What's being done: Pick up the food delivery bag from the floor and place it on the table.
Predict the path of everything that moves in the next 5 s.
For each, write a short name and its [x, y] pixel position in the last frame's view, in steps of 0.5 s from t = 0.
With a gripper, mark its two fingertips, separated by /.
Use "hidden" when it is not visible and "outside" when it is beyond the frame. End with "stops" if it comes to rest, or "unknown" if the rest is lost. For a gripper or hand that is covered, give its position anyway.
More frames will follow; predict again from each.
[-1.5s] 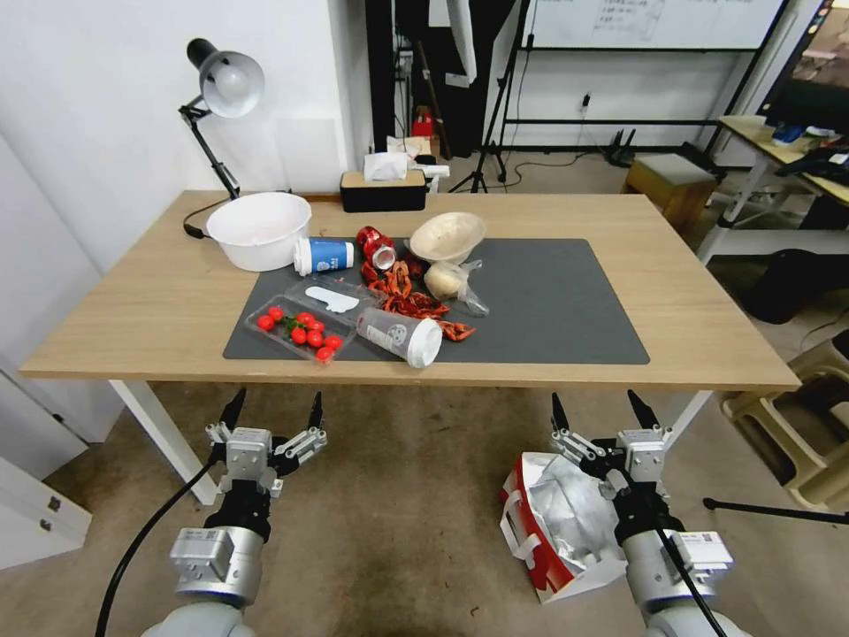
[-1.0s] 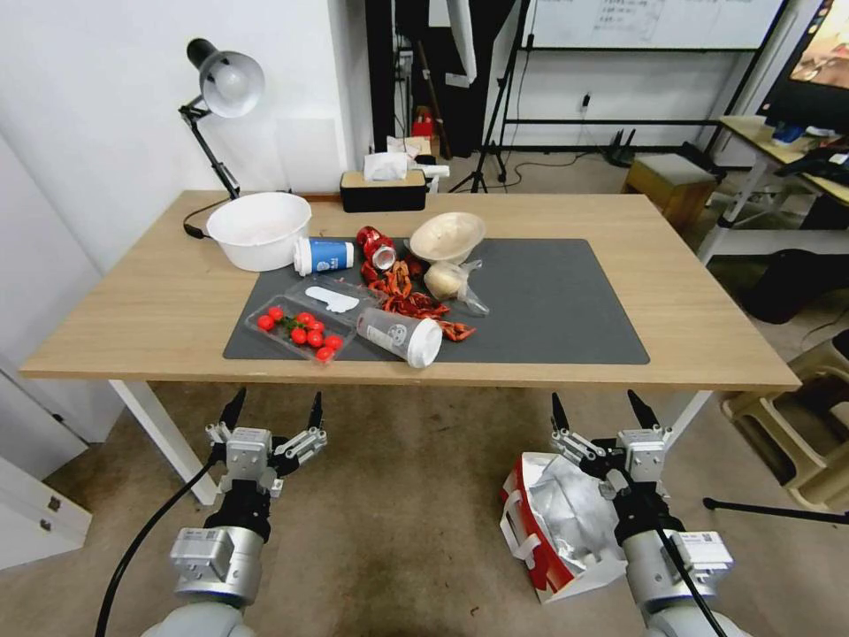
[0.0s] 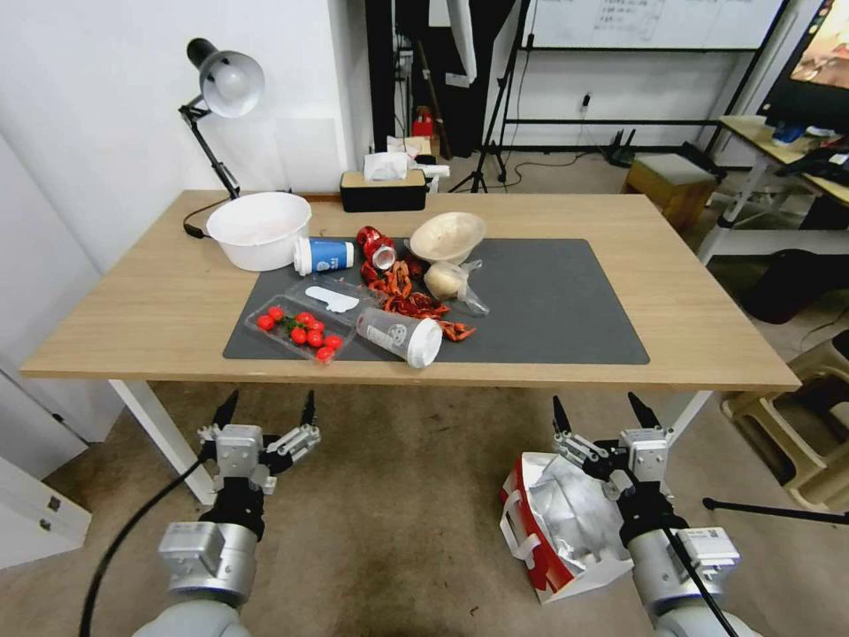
red and white delivery bag: [570, 523] [570, 523] [570, 523] [571, 522] [573, 518] [576, 515] [579, 512] [582, 508] [586, 504] [589, 501] [592, 498]
robot's left gripper: [245, 391]/[318, 393] [231, 421]/[302, 408] [227, 419]/[297, 403] [224, 419]/[294, 402] [223, 419]/[293, 402] [223, 419]/[292, 402] [224, 421]/[293, 404] stops
robot's right gripper: [629, 394]/[556, 397] [622, 413]/[554, 422] stops

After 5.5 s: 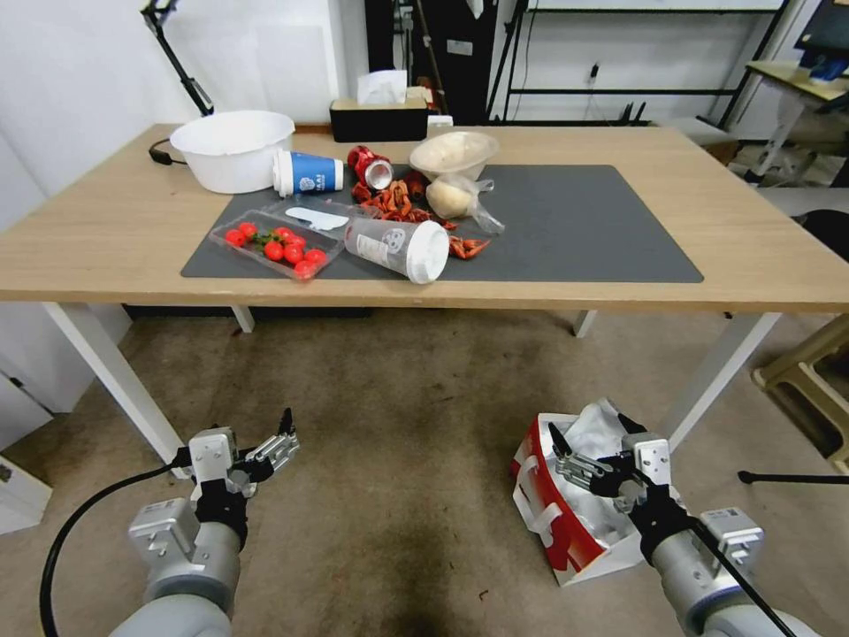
red and white delivery bag: [596, 495] [600, 491] [604, 487] [606, 483] [610, 480] [613, 476] [617, 472] [621, 467] [624, 464] stops

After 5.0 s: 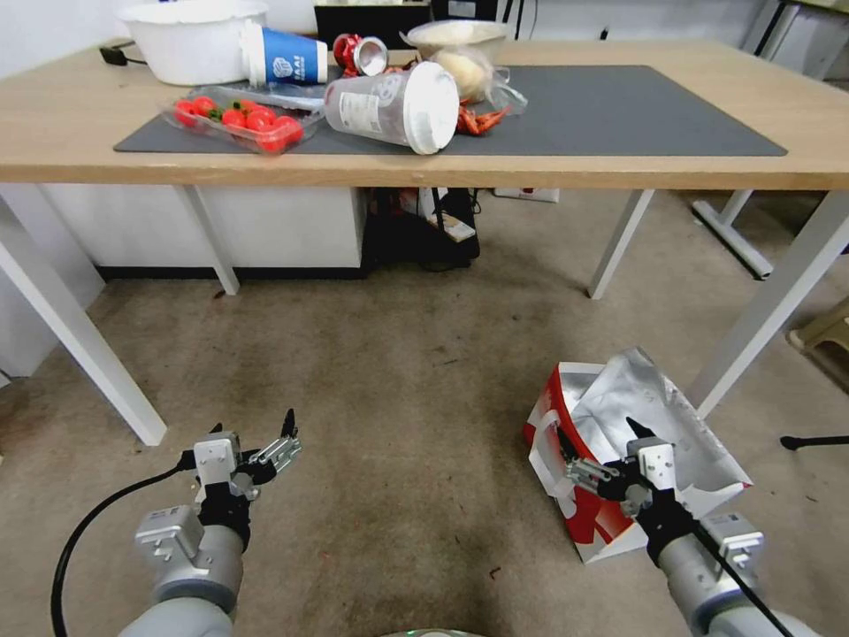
red and white delivery bag: [627, 459] [627, 459] [627, 459] [627, 459] [627, 459] [627, 459] [626, 457] [622, 451] [607, 466] [578, 481] [560, 494]
robot's left gripper: [225, 424]/[293, 410] [222, 425]/[291, 411] [220, 425]/[288, 411] [216, 428]/[285, 413] [211, 432]/[280, 416] [207, 433]/[277, 417] [205, 432]/[275, 415] [202, 428]/[273, 411] stops
robot's right gripper: [628, 418]/[561, 429] [662, 386]/[600, 402] [677, 365]/[620, 381] [687, 356]/[634, 371] [672, 348]/[625, 367] [648, 367]/[624, 376] [640, 370]/[638, 371] [627, 363]/[627, 363] [594, 361]/[594, 362] [562, 358]/[562, 358] [561, 364]/[561, 364]

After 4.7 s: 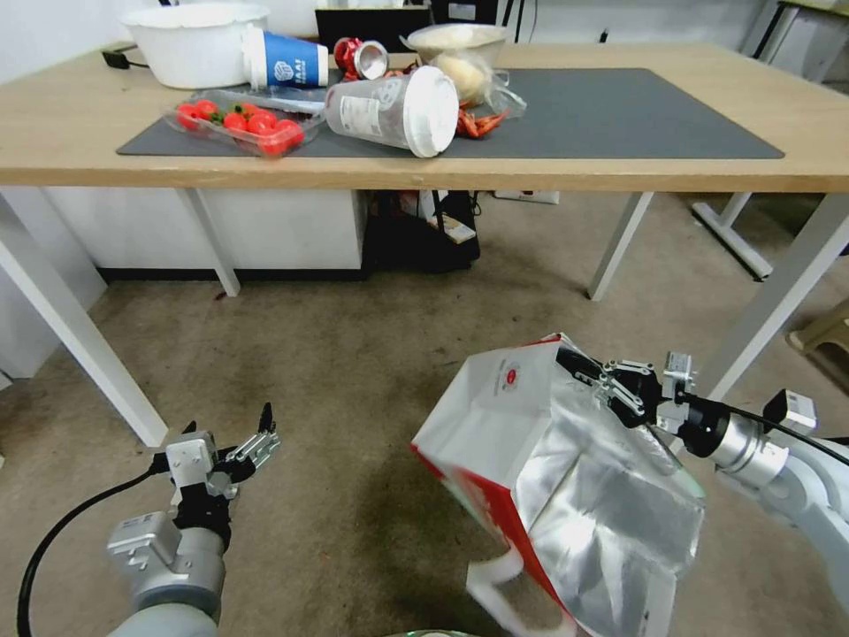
red and white delivery bag: [564, 486] [558, 499] [566, 512] [574, 520] [576, 523] [576, 525] [574, 525] [571, 525] stops
robot's right gripper: [558, 358]/[558, 358] [572, 374]/[572, 374] [609, 376]/[610, 376] [622, 391]/[622, 391] [620, 397]/[620, 397] [619, 398]/[619, 399] stops

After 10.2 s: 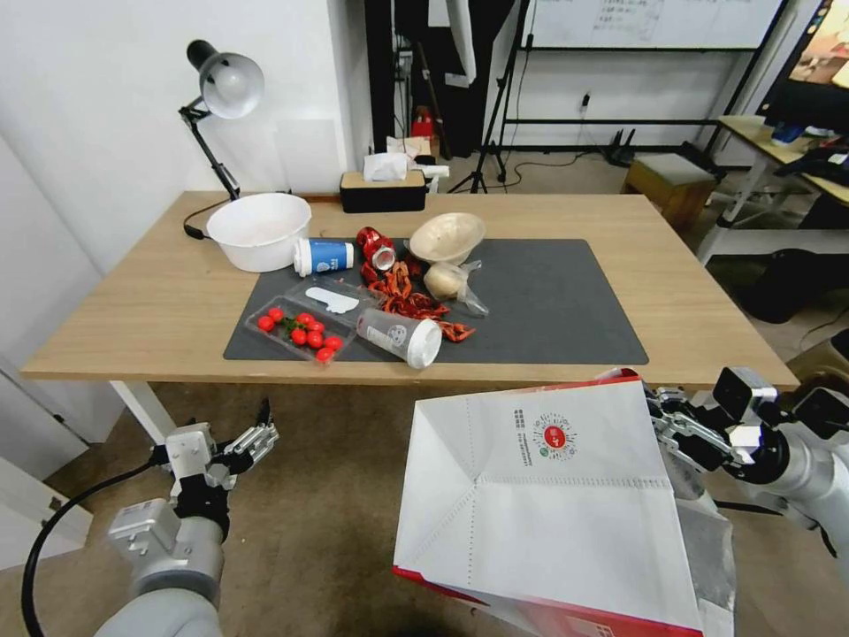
red and white delivery bag: [564, 519] [565, 520] [574, 509] [604, 465] [613, 305] [639, 239] [644, 234] [642, 232] [639, 238] [623, 241] [612, 240]
robot's right gripper: [607, 397]/[608, 397] [607, 397]/[608, 397] [607, 398]/[608, 398] [612, 397]/[612, 397] [678, 329]/[678, 329] [755, 99]/[755, 99] [761, 123]/[761, 123] [745, 145]/[745, 145] [743, 160]/[743, 160] [759, 155]/[750, 133] [751, 170]/[722, 134]

